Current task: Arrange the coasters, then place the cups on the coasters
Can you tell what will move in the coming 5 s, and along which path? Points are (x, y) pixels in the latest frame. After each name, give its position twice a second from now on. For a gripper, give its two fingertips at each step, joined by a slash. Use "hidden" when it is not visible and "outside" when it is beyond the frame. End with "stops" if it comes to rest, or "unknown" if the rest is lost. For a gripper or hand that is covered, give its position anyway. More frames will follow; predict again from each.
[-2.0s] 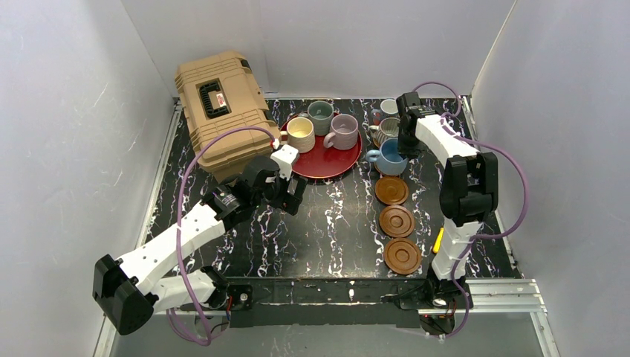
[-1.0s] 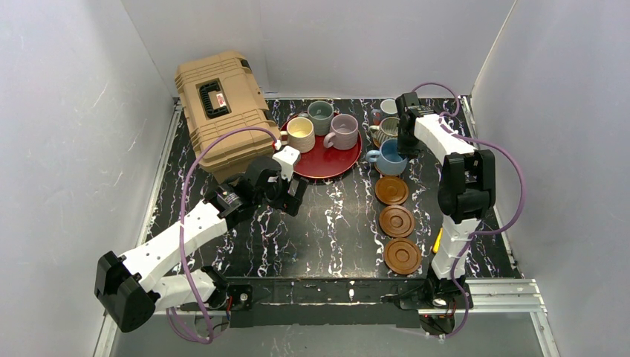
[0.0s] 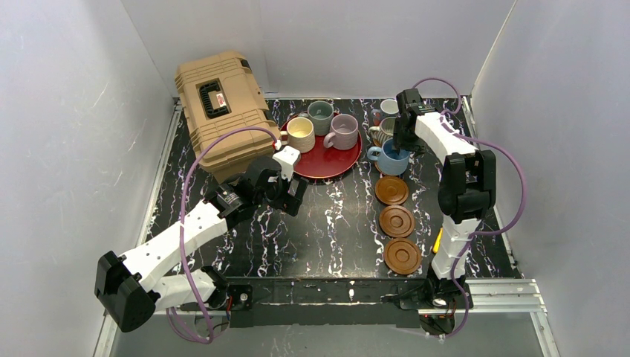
robot's left gripper: (276, 188)/(302, 201) (276, 188)/(302, 201) (276, 188)/(302, 201) (276, 188)/(302, 201) (276, 188)/(302, 201) (276, 188)/(302, 201) (294, 165)/(320, 178) (321, 160)/(342, 172) (324, 138)/(342, 149) (328, 136)/(343, 145) (326, 134)/(339, 142)
robot's right gripper: (399, 152)/(416, 154) (404, 153)/(410, 154) (407, 153)/(409, 154) (407, 152)/(409, 152) (406, 151)/(409, 151) (400, 151)/(416, 151) (407, 136)/(435, 138) (409, 145)/(438, 150) (402, 150)/(430, 155) (395, 151)/(421, 155) (394, 151)/(420, 156)

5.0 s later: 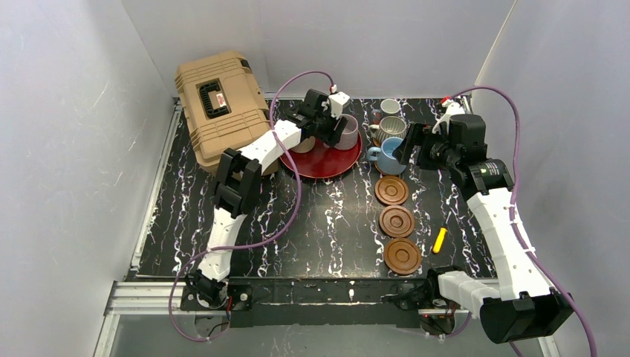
lilac mug: (343, 132) (343, 132) (343, 132) (337, 140) (332, 146) (338, 176) (327, 222) (334, 221) (342, 219) (368, 197) (396, 184)
robot's left gripper: (328, 133)/(339, 140) (332, 137)/(339, 142) (331, 142)/(333, 143) (325, 150)/(327, 152) (319, 152)/(321, 154) (321, 187)/(323, 190) (310, 228)/(312, 231) (315, 234)/(317, 237) (317, 225)/(322, 234) (303, 202)/(322, 225) (283, 187)/(306, 202)
robot's right gripper: (394, 151)/(420, 156) (394, 151)/(420, 156) (394, 152)/(420, 156) (393, 153)/(419, 158) (391, 155)/(417, 160) (384, 169)/(407, 173) (349, 197)/(370, 197) (341, 222)/(352, 221) (351, 223)/(352, 223) (388, 195)/(389, 195) (415, 183)/(416, 183)

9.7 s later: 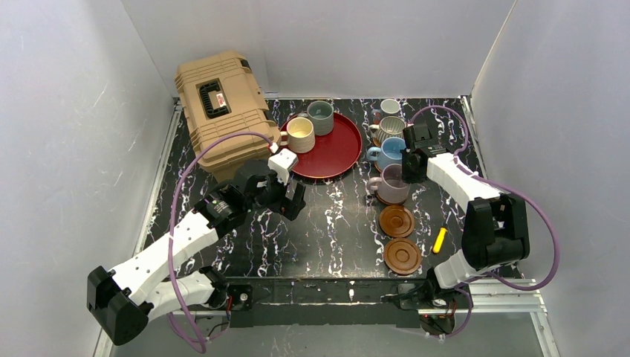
pale yellow mug: (299, 135) (299, 135) (299, 135) (299, 135) hidden (299, 135) (299, 136) (299, 137) (300, 139) (300, 143) (309, 165)
robot's left gripper: (282, 188)/(305, 203) (282, 188)/(305, 203) (282, 188)/(305, 203) (283, 186)/(307, 200) (305, 146)/(330, 157) (307, 132)/(328, 139) (309, 135)/(323, 143) (308, 137)/(316, 142) (309, 139)/(311, 141) (312, 144)/(312, 144) (316, 139)/(316, 139)
robot's right gripper: (408, 181)/(411, 181) (408, 181)/(411, 181) (405, 179)/(413, 179) (402, 176)/(423, 178) (407, 164)/(434, 168) (396, 167)/(422, 171) (390, 174)/(413, 177) (388, 175)/(411, 179) stops

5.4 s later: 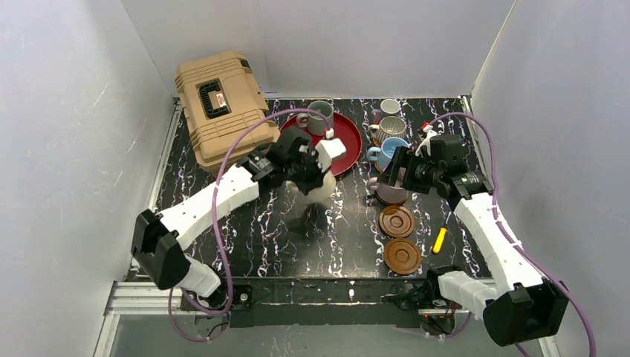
pale yellow mug: (318, 184) (322, 220) (327, 232) (325, 234) (325, 229) (353, 222) (362, 222) (362, 223) (360, 225) (354, 226) (350, 224)
robot's left gripper: (322, 184)/(322, 184) (327, 224)/(327, 224) (333, 238)/(333, 238) (332, 241)/(332, 241) (336, 233)/(338, 240) (331, 208)/(343, 236) (329, 212)/(340, 237) (334, 223)/(339, 234) (339, 233)/(340, 235) (331, 229)/(333, 231) (329, 231)/(330, 234)
robot's right gripper: (378, 178)/(400, 184) (349, 200)/(367, 203) (330, 220)/(346, 220) (332, 227)/(339, 226) (342, 222)/(343, 222) (375, 209)/(375, 209) (379, 208)/(380, 208) (376, 213)/(376, 213) (376, 214)/(377, 214) (362, 221)/(376, 216) (358, 220)/(374, 218)

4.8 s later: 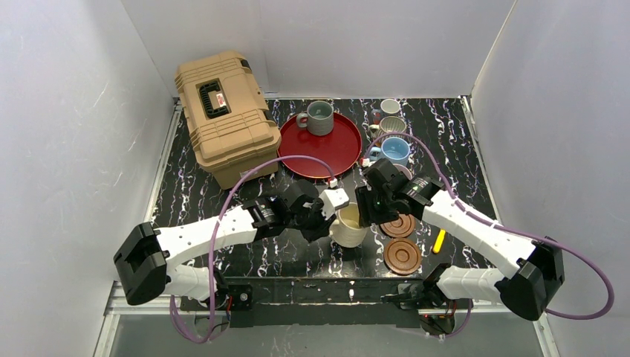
pale yellow mug: (348, 225) (354, 223) (360, 221) (371, 217) (383, 213) (391, 210) (388, 210) (387, 212) (387, 214) (384, 217) (382, 221)
robot's left gripper: (328, 231)/(330, 233) (330, 232)/(331, 234) (323, 210)/(338, 235) (300, 187)/(321, 208) (297, 186)/(318, 205) (335, 200)/(349, 219) (355, 199)/(368, 217) (363, 206)/(369, 217) (371, 216)/(371, 218) (360, 225)/(361, 228) (366, 224)/(367, 226)
robot's right gripper: (359, 224)/(374, 221) (362, 216)/(369, 216) (385, 213)/(385, 213) (409, 203)/(410, 203) (410, 204)/(411, 204) (408, 201)/(409, 201) (404, 202)/(405, 202) (402, 204)/(403, 204) (403, 206)/(404, 205) (395, 197)/(418, 193) (411, 178)/(443, 180)

